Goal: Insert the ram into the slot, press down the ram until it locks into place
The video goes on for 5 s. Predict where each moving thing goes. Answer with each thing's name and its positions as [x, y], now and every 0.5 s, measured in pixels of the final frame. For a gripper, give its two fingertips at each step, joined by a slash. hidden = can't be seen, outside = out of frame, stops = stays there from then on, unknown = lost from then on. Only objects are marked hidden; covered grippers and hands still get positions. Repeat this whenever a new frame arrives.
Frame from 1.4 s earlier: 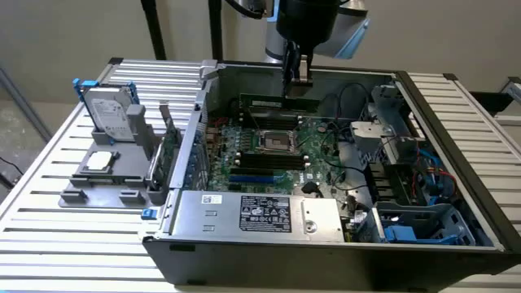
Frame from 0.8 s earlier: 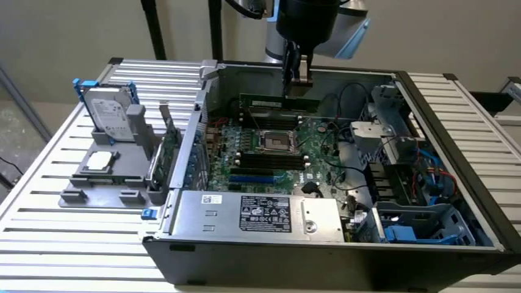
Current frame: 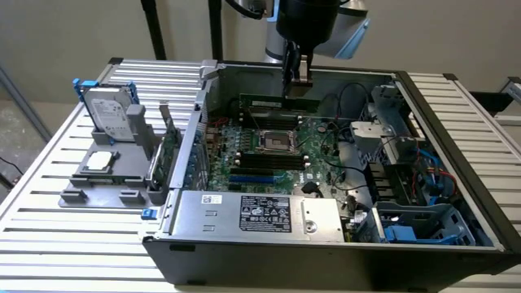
green RAM stick: [279, 103] [279, 107] [278, 111] [277, 114] [277, 118] [276, 121] [276, 125] [275, 128] [275, 131] [275, 134] [274, 138]
gripper: [289, 100]/[289, 102] [288, 104]/[288, 106] [287, 108]/[287, 109] [286, 112]/[286, 113] [285, 115]/[285, 116] [284, 118]/[285, 120] [284, 121]/[284, 123] [283, 125]/[283, 126] [282, 128]/[282, 129] [281, 131]/[282, 132] [281, 134]/[281, 136]

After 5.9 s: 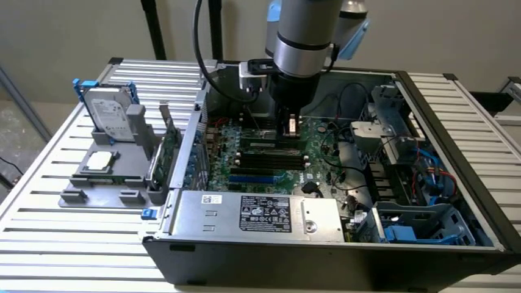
green RAM stick: [274, 144] [273, 148] [273, 151] [273, 151] [273, 152] [273, 153] stops
gripper: [280, 141]/[280, 142] [279, 144]/[279, 145] [279, 147]/[279, 149] [279, 148]/[279, 149] [280, 148]/[280, 150] [280, 148]/[281, 150] [280, 150]/[280, 151] stops

